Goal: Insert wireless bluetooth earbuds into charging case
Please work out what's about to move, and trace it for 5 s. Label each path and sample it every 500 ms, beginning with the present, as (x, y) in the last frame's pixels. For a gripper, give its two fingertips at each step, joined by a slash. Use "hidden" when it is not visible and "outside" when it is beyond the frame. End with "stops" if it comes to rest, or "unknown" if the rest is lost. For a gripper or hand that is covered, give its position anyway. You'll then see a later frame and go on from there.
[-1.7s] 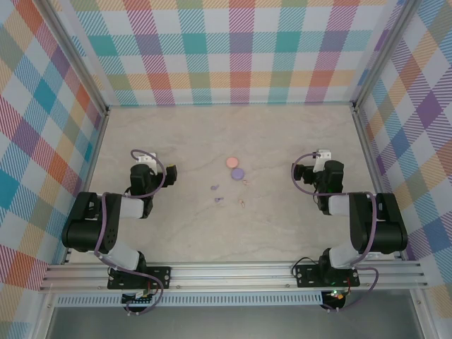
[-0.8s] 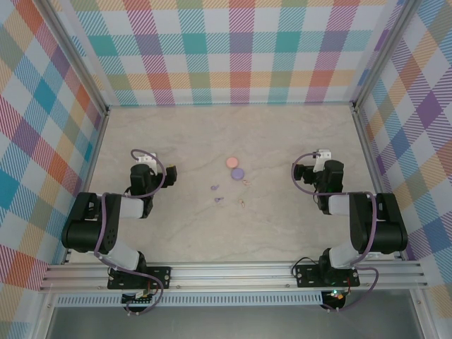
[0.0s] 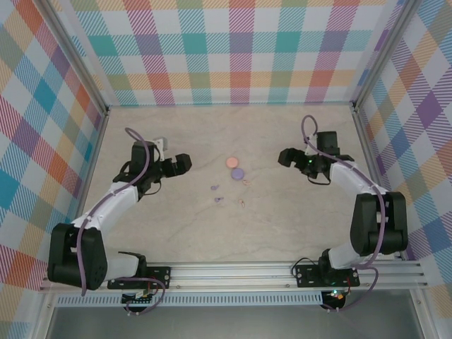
robot's left gripper: (167, 164)/(188, 161) (206, 169)/(219, 169) (218, 173)/(229, 172) (223, 173)/(233, 172) (223, 173)/(233, 171) (223, 173)/(233, 172) (223, 173)/(233, 171) (225, 173)/(234, 172) (227, 175)/(235, 173) (230, 174)/(234, 173) (229, 171)/(232, 171)
robot's right gripper: (282, 159)/(300, 167) (254, 168)/(260, 170) (247, 171)/(252, 173) (243, 173)/(247, 174) (241, 171)/(244, 172) (240, 169)/(242, 170) (240, 169)/(244, 170) (238, 171)/(242, 172) (238, 173)/(241, 174) (239, 173)/(241, 174) (246, 166)/(253, 169)

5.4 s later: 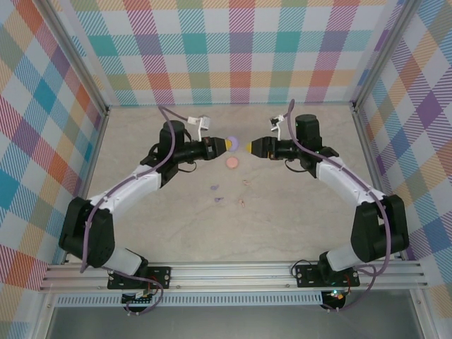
purple charging case: (232, 143) (237, 145) (237, 147) (237, 149) (237, 151) (238, 152) (239, 153) (239, 155) (239, 156) (240, 158) (240, 160)
robot's left gripper: (228, 143)/(230, 144) (233, 144)/(234, 146) (234, 147)/(236, 149) (234, 147)/(236, 149) (234, 150)/(238, 154) (237, 153)/(239, 156) (238, 153)/(240, 156) (237, 154)/(239, 158) (238, 155)/(240, 160) (239, 156)/(240, 161) (240, 161)/(241, 167)
robot's right gripper: (248, 147)/(254, 147) (244, 149)/(246, 145) (242, 147)/(243, 144) (241, 147)/(241, 145) (241, 150)/(242, 149) (241, 152)/(242, 150) (242, 156)/(245, 150) (249, 158)/(257, 151) (246, 161)/(255, 153) (246, 160)/(255, 152) (248, 155)/(259, 148)

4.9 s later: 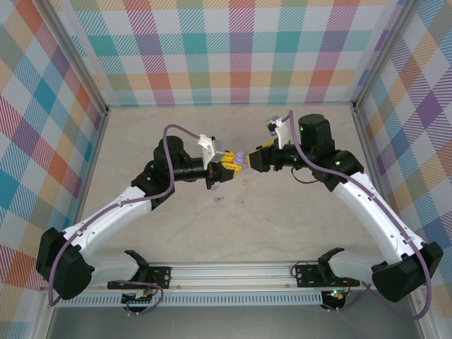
purple charging case: (240, 160) (240, 159) (237, 162) (231, 165) (228, 167) stops
robot's left gripper: (240, 161)/(241, 166) (239, 159)/(241, 164) (234, 161)/(235, 166) (226, 167)/(228, 172) stops
robot's right gripper: (248, 155)/(259, 148) (256, 151)/(270, 144) (261, 157)/(273, 155) (249, 175)/(257, 174) (243, 181)/(251, 178) (244, 181)/(252, 178) (249, 177)/(257, 175) (247, 178)/(255, 176) stops

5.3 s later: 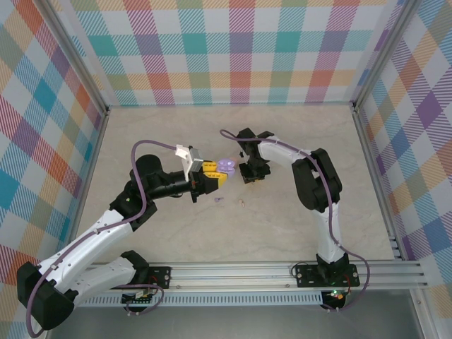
pink earbud: (253, 184) (252, 183) (252, 183) (251, 183) (251, 182) (250, 182) (250, 182) (254, 181) (260, 179) (267, 174) (259, 168)
robot's left gripper: (224, 169)/(225, 174) (223, 169)/(225, 174) (223, 169)/(225, 174) (223, 169)/(225, 174) (223, 169)/(225, 174) (223, 169)/(225, 174) (223, 170)/(225, 175) (223, 170)/(225, 174) (224, 167)/(227, 171) (226, 168)/(229, 170) (229, 164)/(232, 167)
robot's right gripper: (250, 181)/(255, 180) (250, 181)/(255, 180) (249, 181)/(255, 179) (248, 181)/(255, 178) (248, 181)/(255, 178) (248, 180)/(254, 177) (249, 180)/(253, 178) (253, 178)/(256, 177) (261, 177)/(263, 177) (265, 166)/(268, 167) (267, 148)/(270, 149)

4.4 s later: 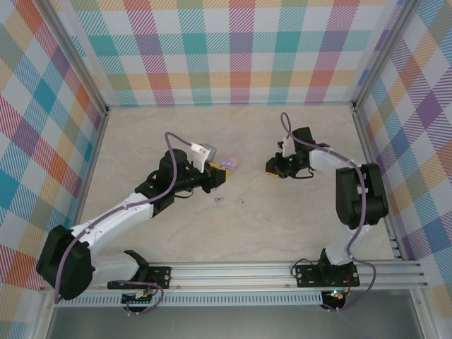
purple charging case: (226, 166) (230, 166) (234, 167) (239, 167) (239, 166) (239, 165) (239, 165) (237, 164) (236, 163) (233, 164) (231, 166)
pink earbud: (268, 175) (260, 169) (252, 163) (245, 162) (243, 161) hidden hidden hidden hidden hidden hidden
robot's left gripper: (225, 168)/(228, 170) (228, 165)/(231, 167) (233, 165)/(235, 168) (238, 167)/(240, 171) (239, 166)/(241, 170) (240, 165)/(242, 169) (239, 163)/(241, 166) (238, 164)/(240, 168) (237, 163)/(240, 167) (236, 164)/(238, 168) (233, 167)/(236, 170)
robot's right gripper: (266, 171)/(268, 172) (268, 150)/(270, 151) (256, 152)/(259, 151) (247, 154)/(249, 153) (246, 152)/(248, 151) (244, 153)/(247, 152) (244, 153)/(246, 152) (242, 154)/(244, 152) (241, 154)/(243, 152) (242, 154)/(244, 153) (252, 152)/(255, 151)

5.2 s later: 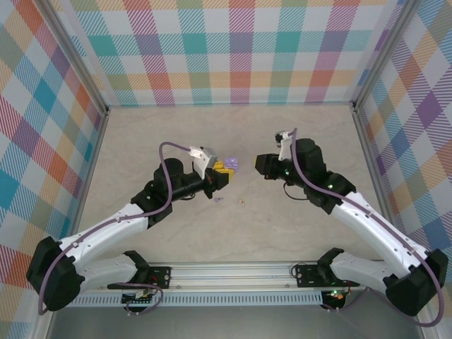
purple charging case: (230, 166) (218, 162) (213, 162) (204, 163) (195, 163) (195, 164) (195, 165) (198, 165) (198, 165) (199, 165) (203, 165)
purple earbud: hidden (215, 187) (215, 187) (215, 187) (215, 187) hidden hidden (224, 183) (225, 183) (228, 183) (242, 183)
robot's left gripper: (229, 167)/(232, 170) (216, 164)/(220, 167) (211, 165)/(215, 168) (208, 164)/(212, 168) (193, 166)/(197, 169) (192, 167)/(196, 170) (193, 167)/(197, 171) (195, 167)/(200, 171) (196, 168)/(200, 171) (196, 168)/(200, 171) (202, 168)/(206, 171)
robot's right gripper: (258, 157)/(261, 157) (257, 179)/(261, 180) (252, 189)/(259, 189) (237, 181)/(248, 179) (216, 185)/(226, 181) (212, 188)/(223, 182) (221, 183)/(229, 179) (230, 180)/(234, 178) (231, 180)/(238, 178) (234, 179)/(238, 178) (253, 179)/(256, 179)

